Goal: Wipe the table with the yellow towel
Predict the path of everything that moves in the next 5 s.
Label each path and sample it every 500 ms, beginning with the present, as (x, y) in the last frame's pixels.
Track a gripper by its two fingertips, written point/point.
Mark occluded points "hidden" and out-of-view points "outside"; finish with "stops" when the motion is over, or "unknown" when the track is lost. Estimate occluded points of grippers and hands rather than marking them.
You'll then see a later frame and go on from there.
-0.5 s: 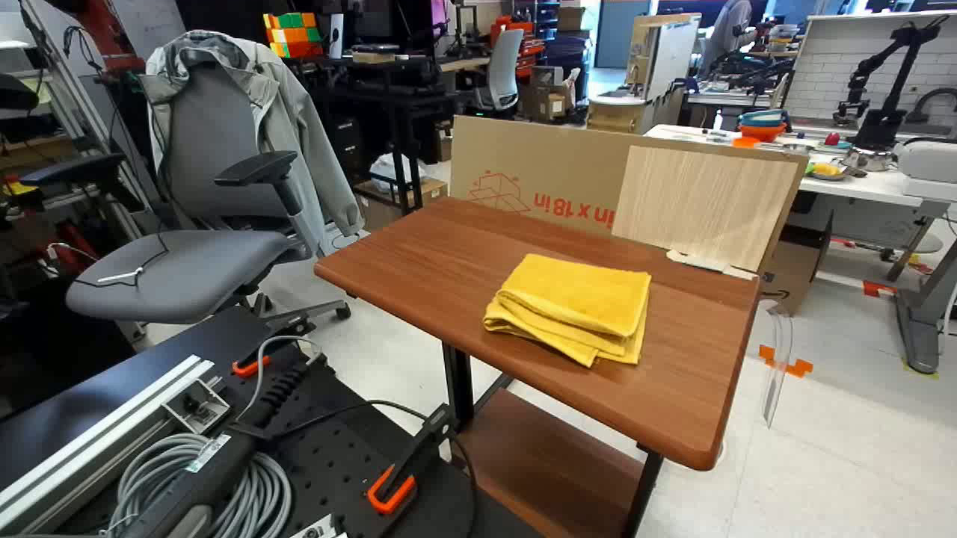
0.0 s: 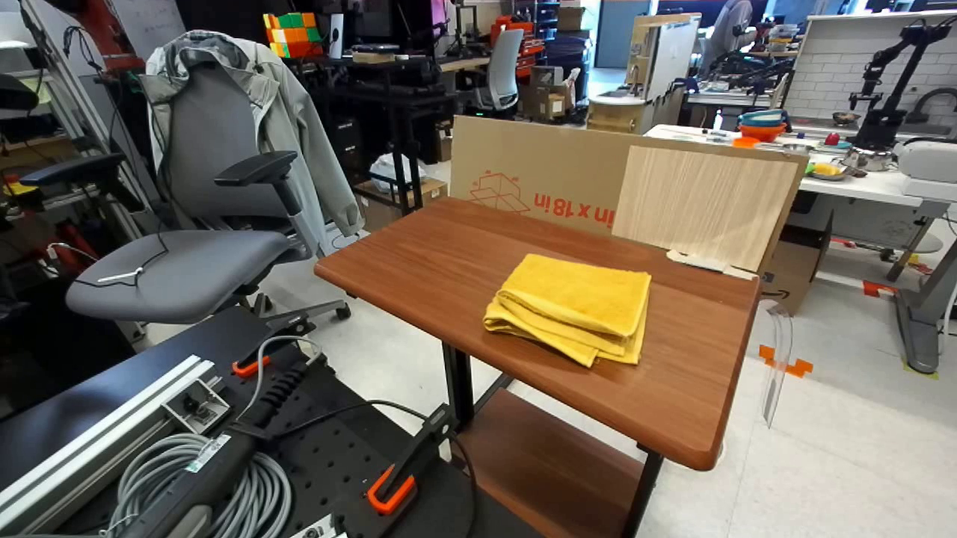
yellow towel: (573, 306) (573, 306) (573, 306) (573, 306) (573, 306) (559, 300) (475, 267) (448, 242) (533, 246) (593, 277) (540, 288)
gripper: (326, 2)/(286, 12) (473, 70)/(435, 64) (571, 243)/(545, 206) (580, 286)/(560, 245) (560, 306)/(548, 268) (555, 327)/(546, 291) (459, 294)/(446, 267) (426, 263)/(417, 240) (511, 259)/(507, 233) (634, 324)/(637, 285) (592, 346)/(591, 304)

